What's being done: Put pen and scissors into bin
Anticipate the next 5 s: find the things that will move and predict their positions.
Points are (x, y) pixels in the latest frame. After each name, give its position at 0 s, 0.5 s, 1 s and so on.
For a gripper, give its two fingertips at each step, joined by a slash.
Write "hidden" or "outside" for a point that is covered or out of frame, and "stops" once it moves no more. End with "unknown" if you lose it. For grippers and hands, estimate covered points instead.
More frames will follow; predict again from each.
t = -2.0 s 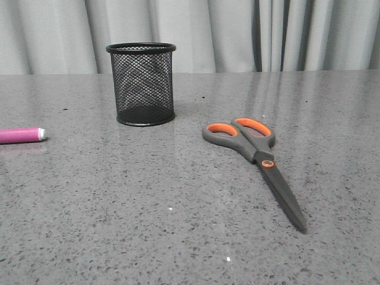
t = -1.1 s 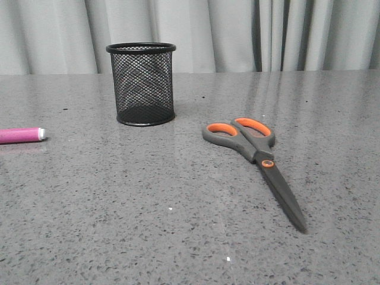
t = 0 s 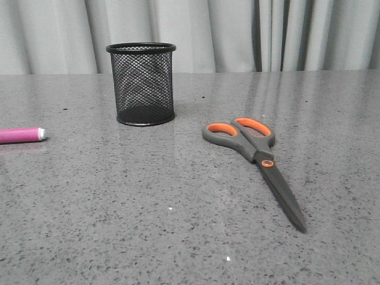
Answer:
pink pen: (21, 135) (21, 135) (21, 135) (21, 135) (21, 135) (21, 135) (27, 110) hidden hidden (145, 23) (151, 45)
robot's left gripper: outside outside outside outside (27, 142)/(13, 161) (38, 154)/(25, 171) (46, 161)/(44, 165) outside outside outside (163, 16)/(182, 8)

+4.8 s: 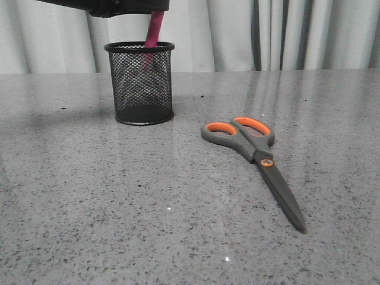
pink pen: (151, 40) (151, 52) (151, 61) stops
robot's left gripper: (176, 24)/(182, 22) outside outside stops
robot's right gripper: outside outside outside (261, 22)/(291, 16) (240, 128)/(272, 115) (226, 155)/(267, 143) (223, 168)/(267, 155) (223, 169)/(267, 155) (232, 158)/(279, 147) (223, 160)/(270, 150) (235, 162)/(275, 155)

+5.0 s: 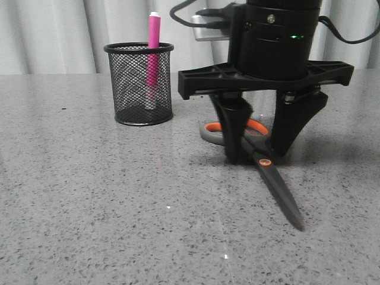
pink pen: (152, 61) (152, 61) (152, 61) (152, 61) (152, 61) (152, 61) (152, 61) (152, 61) (152, 61) (136, 62) (124, 63)
grey and orange scissors: (256, 158) (262, 126) (265, 107) hidden (129, 14) (136, 33) (140, 42) (139, 42) (144, 32) (144, 36) (140, 43)
robot's right gripper: (235, 162)/(275, 155) (247, 151)/(266, 147) (249, 14)/(267, 12) outside outside outside/(132, 0) (123, 25)/(138, 25) (118, 18)/(137, 19) outside (135, 1)/(148, 3) (123, 25)/(136, 25)

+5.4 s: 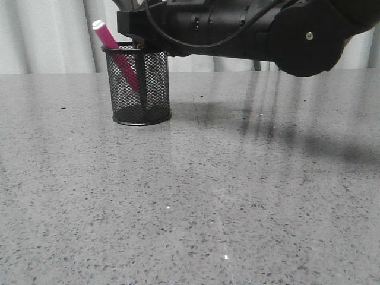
grey and orange scissors: (138, 43) (131, 44) (124, 44) (119, 45) stops
robot's right gripper: (120, 24)/(138, 25) (112, 12)/(138, 14) outside outside stops

